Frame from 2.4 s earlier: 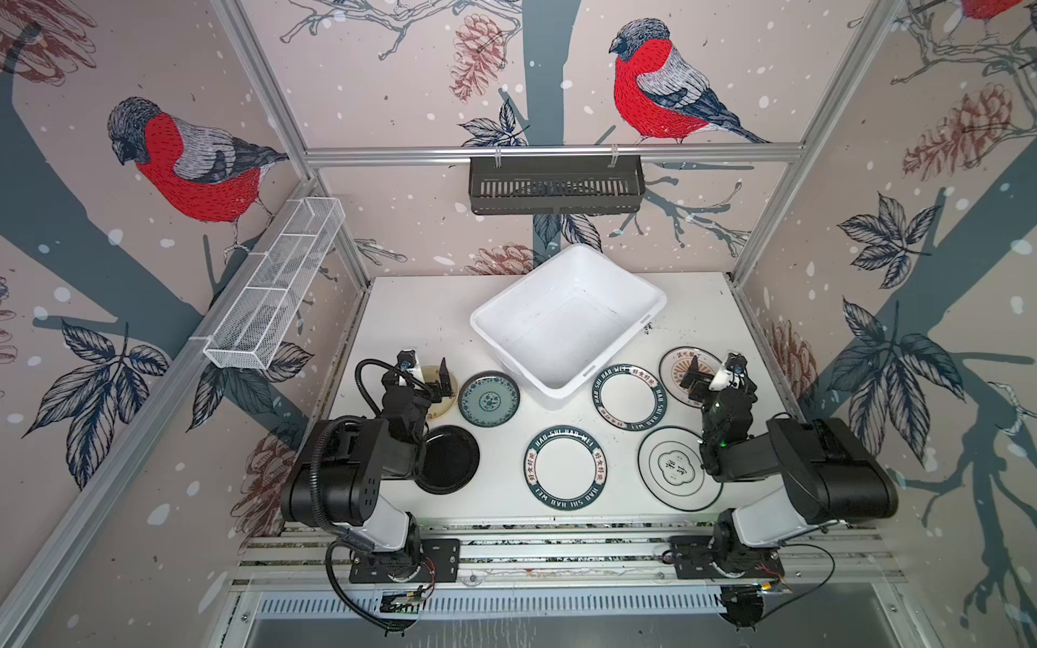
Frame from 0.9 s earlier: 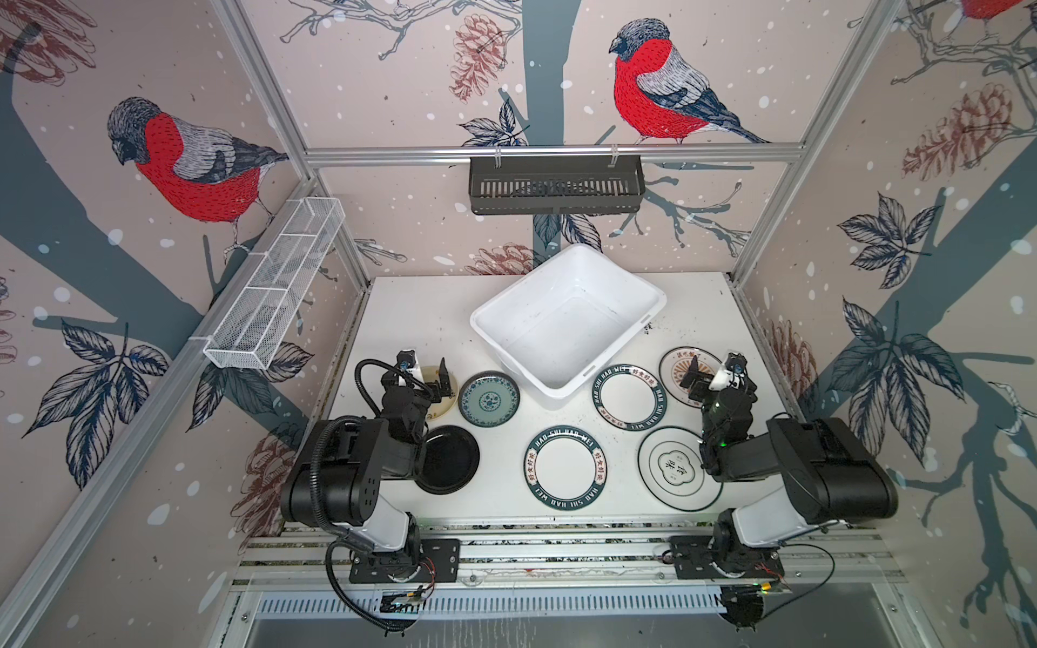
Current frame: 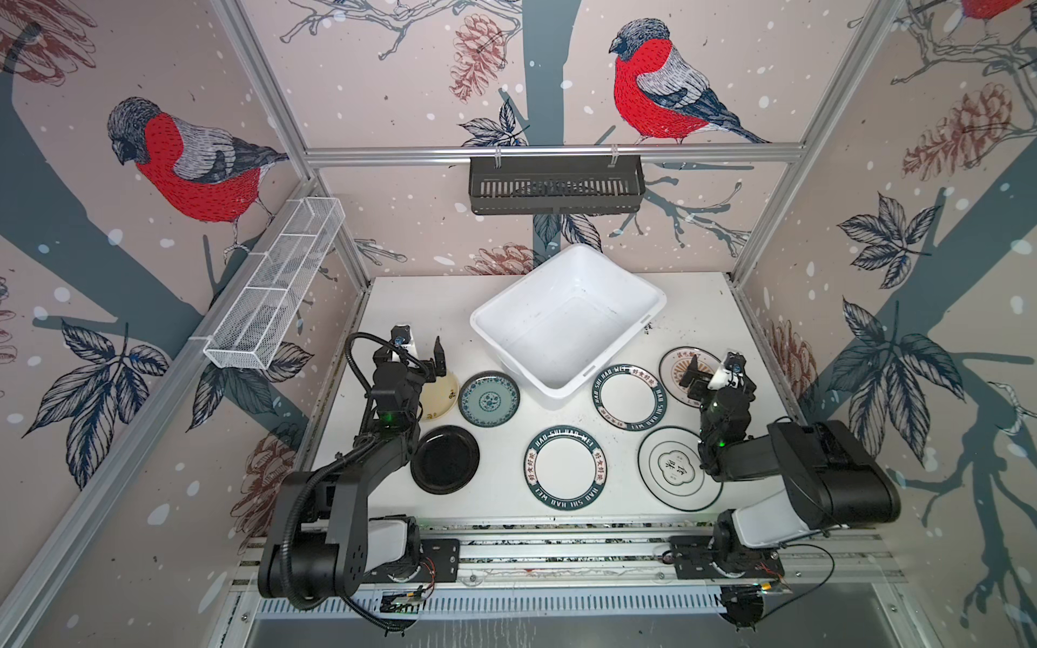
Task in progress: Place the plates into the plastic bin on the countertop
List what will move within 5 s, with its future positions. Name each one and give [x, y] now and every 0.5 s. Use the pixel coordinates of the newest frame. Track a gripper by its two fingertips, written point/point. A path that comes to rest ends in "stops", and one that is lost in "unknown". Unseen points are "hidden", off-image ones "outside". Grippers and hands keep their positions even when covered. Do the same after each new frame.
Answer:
orange sunburst plate: [693, 376] [693, 376] [693, 376] [693, 376] [693, 376] [693, 376] [693, 376] [693, 376] [693, 374] [693, 374] [710, 359]
robot's left gripper: [394, 340]/[436, 338] [399, 327]/[441, 332] [398, 318]/[441, 327] [417, 295]/[458, 308] [440, 290]/[476, 308] [449, 294]/[482, 313] [453, 296]/[485, 314] stops
robot's right gripper: [696, 357]/[738, 369] [698, 352]/[740, 364] [706, 319]/[746, 338] [713, 361]/[745, 387] [715, 388]/[736, 413] [710, 399]/[722, 422] [713, 392]/[720, 412] [713, 391]/[716, 403] [715, 395]/[717, 401] [717, 399]/[718, 400] [732, 388]/[732, 390]

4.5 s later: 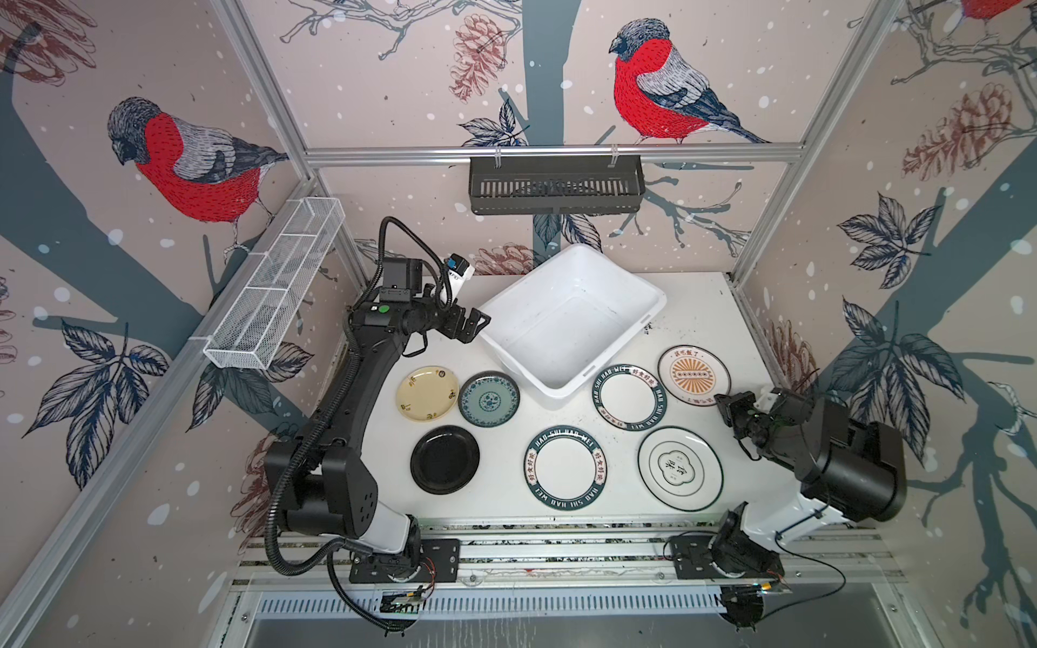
orange sunburst plate: [693, 374] [710, 359] [718, 336] [701, 302] [635, 272] [590, 275] [578, 283] [577, 288] [578, 298] stops
robot's left gripper: [457, 301]/[488, 319] [458, 297]/[490, 315] [459, 295]/[491, 313] [459, 289]/[492, 305] [454, 275]/[489, 291] [447, 262]/[484, 276] [449, 267]/[486, 280] [453, 268]/[489, 281] stops
robot's right gripper: [717, 399]/[718, 400] [732, 388]/[732, 390] [750, 363]/[751, 364] [734, 320]/[734, 321] [665, 286]/[666, 287] [618, 282]/[619, 283] [605, 286]/[606, 287] [602, 290]/[603, 290] [603, 297]/[604, 298] stops

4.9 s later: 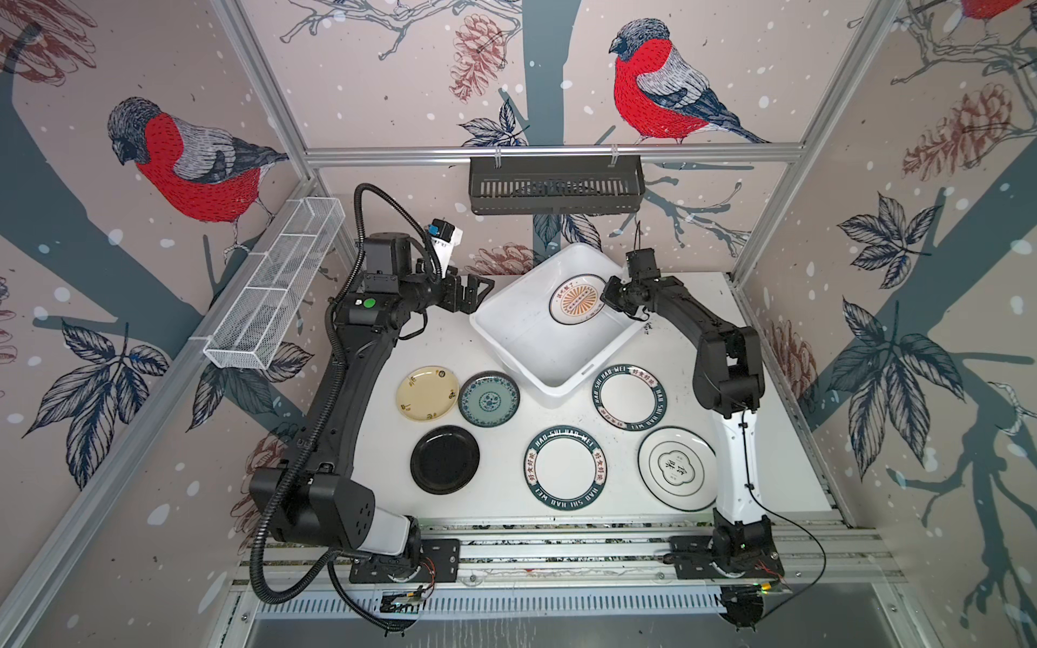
robot's right gripper: [601, 299]/[602, 300] [597, 301]/[598, 301] [595, 304]/[597, 305] [597, 305]/[598, 306] [597, 305]/[601, 307] [597, 305]/[603, 309] [595, 306]/[604, 311] [595, 306]/[606, 312] [597, 301]/[608, 308] [601, 291]/[613, 297] [625, 280]/[636, 287]

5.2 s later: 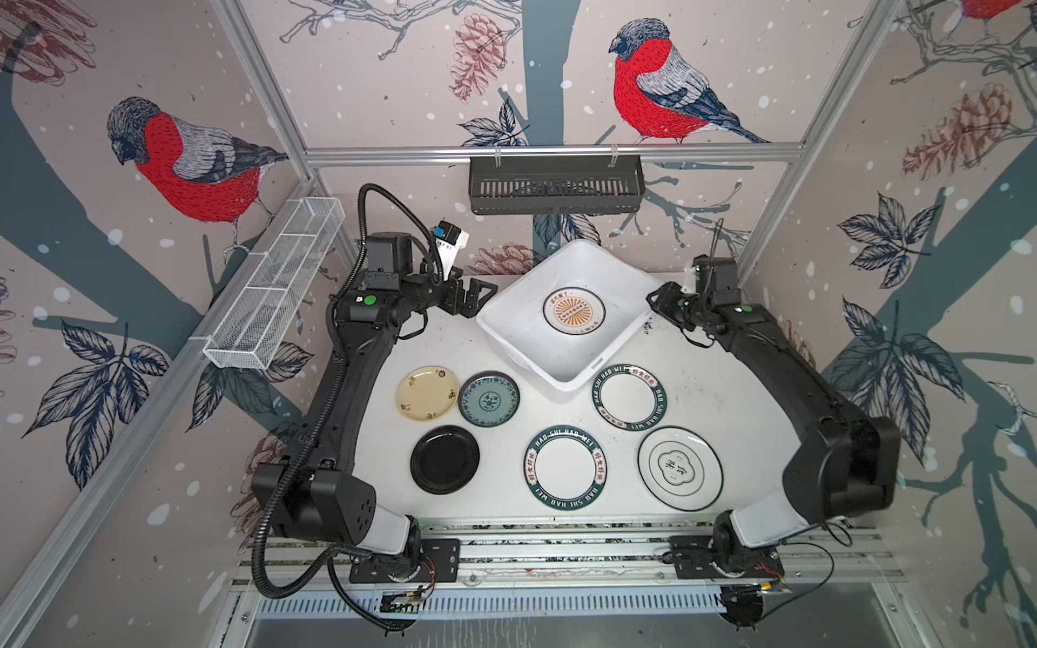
robot's left gripper: [463, 272]/[495, 288] [475, 282]/[503, 302] [479, 288]/[506, 308] [481, 290]/[507, 310] stops
robot's right gripper: [648, 298]/[660, 306] [675, 372]/[684, 382] [668, 399]/[675, 409] [662, 399]/[667, 407] [662, 397]/[667, 402] stops

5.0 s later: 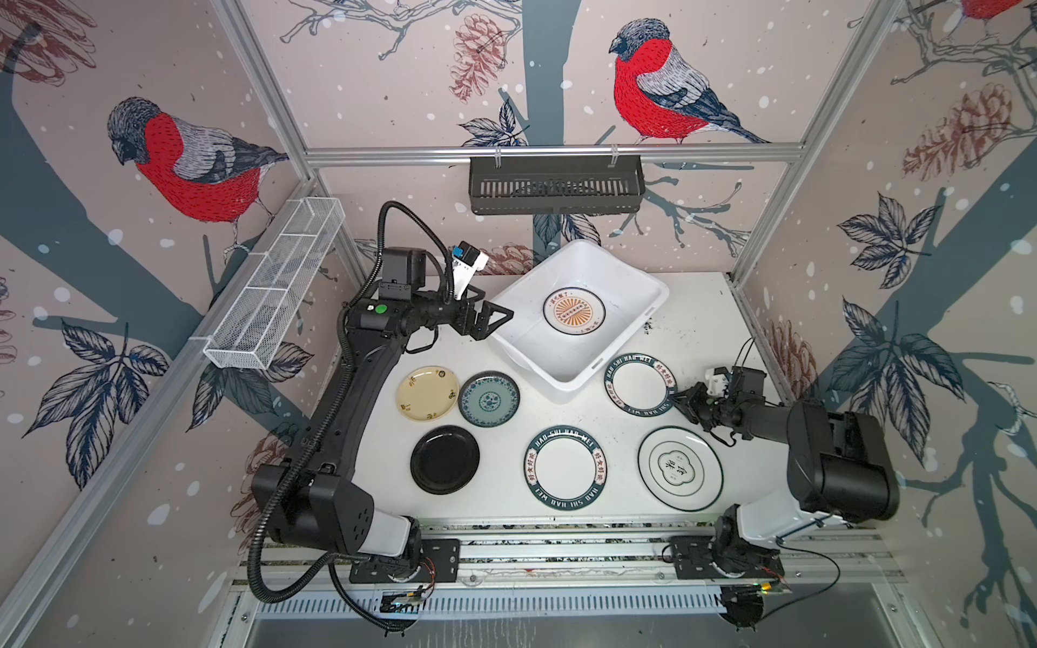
small green-rimmed white plate: [640, 384] [640, 384] [639, 381] [650, 379] [669, 350] [665, 317] [633, 290] [599, 283] [585, 283] [578, 287] [577, 290]
robot's right gripper: [670, 398]/[672, 402] [668, 396]/[670, 399] [667, 394]/[668, 395] [679, 393]/[679, 394] [703, 365]/[704, 366] [714, 332]/[715, 333] [662, 292]/[663, 293] [627, 284]/[628, 285] [611, 286]/[612, 286] [604, 288]/[605, 289] [602, 290]/[603, 291]

